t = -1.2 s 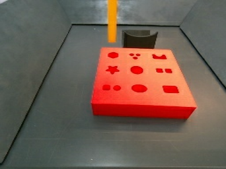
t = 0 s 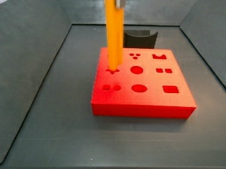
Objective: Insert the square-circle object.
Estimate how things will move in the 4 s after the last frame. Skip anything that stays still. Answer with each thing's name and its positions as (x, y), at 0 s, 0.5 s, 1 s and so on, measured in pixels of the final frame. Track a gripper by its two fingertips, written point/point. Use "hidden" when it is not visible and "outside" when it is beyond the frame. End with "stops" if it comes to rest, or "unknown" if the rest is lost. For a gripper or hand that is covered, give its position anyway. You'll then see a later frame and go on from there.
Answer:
orange square-circle peg: (115, 29) (112, 41) (112, 44) (111, 49) (110, 55) (113, 57) (111, 58) (110, 59) (109, 61)
gripper: (124, 7)/(105, 5) (117, 27)/(105, 22) (115, 30)/(108, 24) (113, 36)/(111, 27) (107, 44)/(110, 35) (112, 47)/(114, 37) (107, 48)/(110, 38) (112, 48)/(114, 39) (106, 51)/(109, 42)

